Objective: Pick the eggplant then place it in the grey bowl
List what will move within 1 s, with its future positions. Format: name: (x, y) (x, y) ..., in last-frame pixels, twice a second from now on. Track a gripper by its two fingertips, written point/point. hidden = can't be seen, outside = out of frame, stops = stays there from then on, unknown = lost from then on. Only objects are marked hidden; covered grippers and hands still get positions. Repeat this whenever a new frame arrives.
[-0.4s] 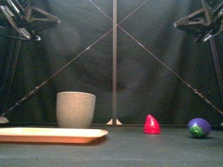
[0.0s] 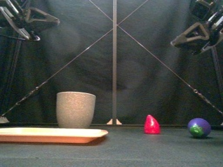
right gripper: (171, 43)/(173, 45) (185, 82)/(189, 84) (205, 114)/(191, 113)

